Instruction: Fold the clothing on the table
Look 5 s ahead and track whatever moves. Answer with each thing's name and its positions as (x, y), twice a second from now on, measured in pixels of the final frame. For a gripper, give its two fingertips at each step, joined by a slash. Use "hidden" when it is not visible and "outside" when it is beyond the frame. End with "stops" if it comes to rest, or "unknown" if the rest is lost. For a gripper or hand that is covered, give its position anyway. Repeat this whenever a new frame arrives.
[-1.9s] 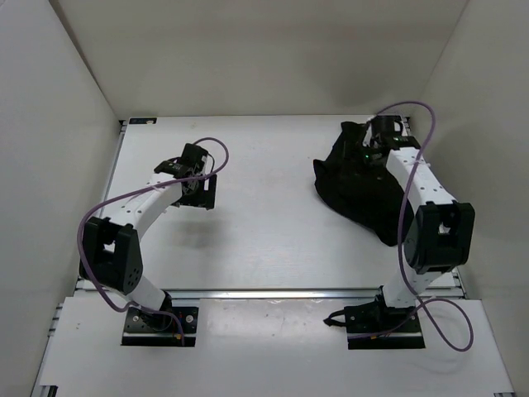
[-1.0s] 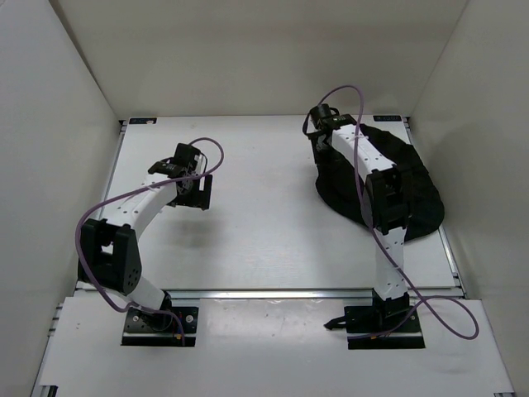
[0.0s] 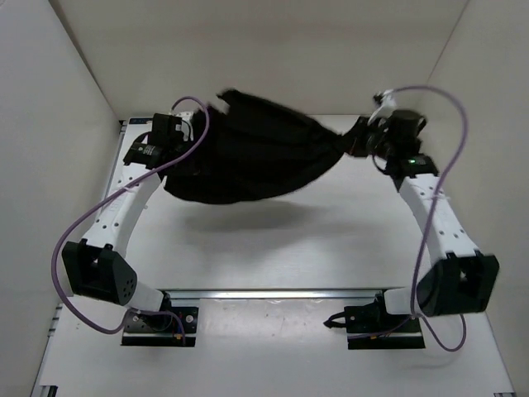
black pleated skirt: (250, 153) (268, 179) (294, 191) (354, 157) (290, 151) (272, 205) (276, 215) (275, 215) (274, 215) (274, 215) (278, 207)
robot's left gripper: (186, 168)/(214, 167) (211, 193)/(237, 193) (210, 187)/(235, 185) (203, 162)/(230, 161) (203, 179)/(229, 176) (204, 175)/(230, 173) (220, 191)/(246, 191) (234, 199)/(257, 199) (246, 196)/(259, 196) (242, 198)/(259, 198) (250, 196)/(250, 196)
robot's right gripper: (334, 144)/(334, 144) (332, 200)/(332, 200) (330, 118)/(330, 118) (342, 104)/(342, 104) (295, 99)/(295, 99) (336, 165)/(336, 165) (349, 205)/(349, 205) (345, 209)/(345, 209) stops

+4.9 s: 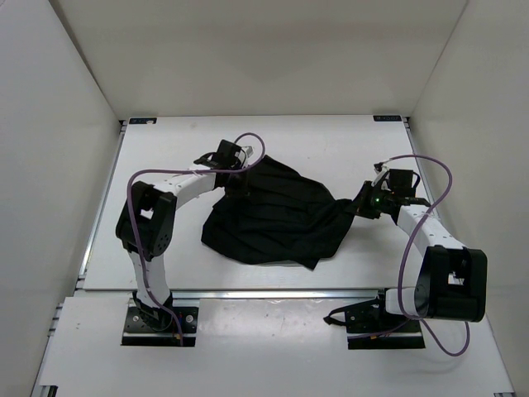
black pleated skirt: (274, 215) (292, 179) (293, 113) (290, 179) (283, 213) (293, 214) (293, 214) (293, 214) (292, 212) (284, 201) (273, 184)
robot's left gripper: (250, 199)/(250, 199) (245, 119)/(245, 119) (198, 68)/(198, 68) (186, 64)/(186, 64) (236, 132)/(236, 132) (228, 118)/(252, 115) (271, 187)/(280, 188) (280, 249)/(280, 249) (251, 239)/(251, 239) (230, 201)/(230, 201) (207, 154)/(207, 154)
robot's right gripper: (346, 210)/(346, 210) (361, 143)/(361, 143) (375, 107)/(375, 107) (355, 125)/(355, 125) (342, 179)/(342, 179) (345, 153)/(363, 160) (324, 169)/(338, 168) (344, 183)/(349, 183) (341, 182)/(347, 182) (347, 179)/(354, 180) (342, 165)/(346, 165)

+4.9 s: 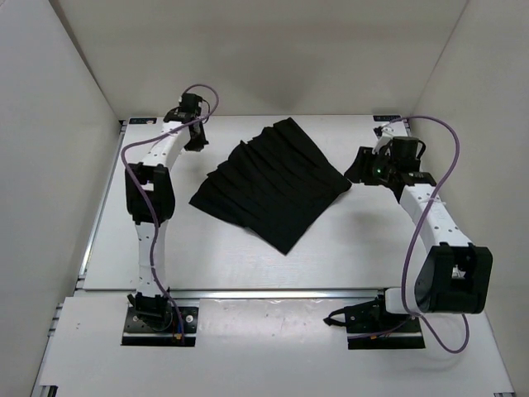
black pleated skirt: (273, 184) (273, 184) (274, 183) (281, 187) stops
robot's left gripper: (200, 151)/(200, 151) (238, 196)/(238, 196) (241, 204)/(241, 204) (227, 186)/(227, 186) (230, 171)/(230, 171) (225, 201)/(248, 199) (232, 245)/(250, 239) (240, 247)/(251, 242) (239, 244)/(247, 241) (240, 242)/(240, 242) (224, 228)/(224, 228)
robot's right gripper: (345, 175)/(354, 175) (321, 155)/(321, 155) (319, 182)/(319, 182) (322, 197)/(322, 197) (324, 206)/(324, 206) (338, 204)/(358, 207) (334, 225)/(353, 229) (335, 231)/(347, 235) (337, 233)/(346, 236) (342, 233)/(342, 233) (334, 235)/(334, 235)

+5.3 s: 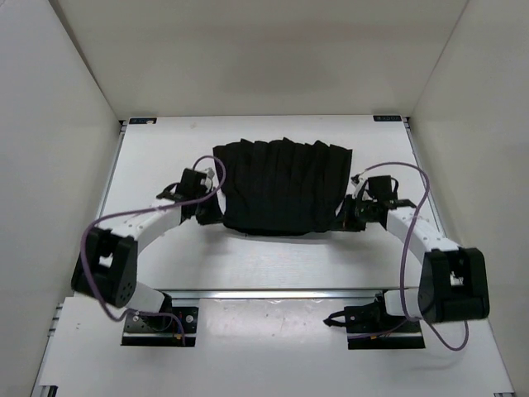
black pleated skirt: (283, 187) (291, 140) (282, 175) (286, 205) (290, 194) (290, 189) (288, 190) (285, 192) stops
robot's left gripper: (224, 219)/(224, 219) (228, 76)/(228, 76) (217, 221)/(217, 221) (228, 175)/(228, 175) (220, 159)/(243, 157) (212, 177)/(237, 178) (211, 187)/(234, 189) (214, 189)/(232, 191) (214, 205)/(235, 208) (207, 189)/(232, 190) (214, 192)/(232, 192)
robot's right gripper: (330, 226)/(330, 226) (352, 78)/(352, 78) (331, 232)/(331, 232) (328, 199)/(328, 199) (335, 175)/(345, 179) (332, 199)/(353, 204) (333, 214)/(355, 219) (335, 212)/(354, 217) (332, 207)/(349, 212) (333, 205)/(349, 210) (340, 207)/(344, 208)

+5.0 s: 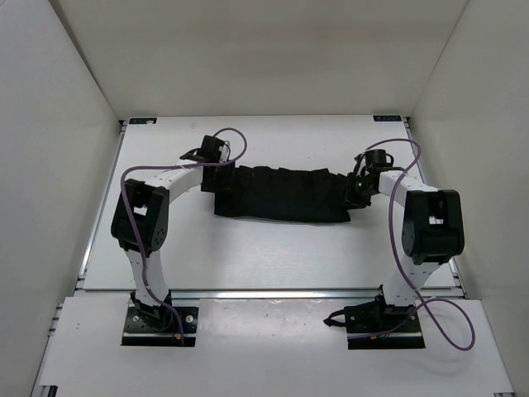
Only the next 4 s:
black pleated skirt: (283, 194) (288, 192) (288, 187) (283, 186) (281, 187) (279, 186) stops
robot's left gripper: (215, 192)/(232, 192) (229, 199)/(230, 199) (248, 200)/(248, 200) (255, 200)/(256, 200) (249, 200)/(257, 198) (224, 186)/(240, 180) (271, 189)/(273, 189) (252, 214)/(257, 213) (222, 184)/(247, 184)
robot's right gripper: (341, 207)/(344, 207) (343, 194)/(343, 194) (304, 175)/(304, 175) (265, 178)/(265, 178) (254, 188)/(266, 188) (297, 167)/(299, 167) (294, 200)/(294, 200) (297, 186)/(303, 188) (320, 167)/(333, 168)

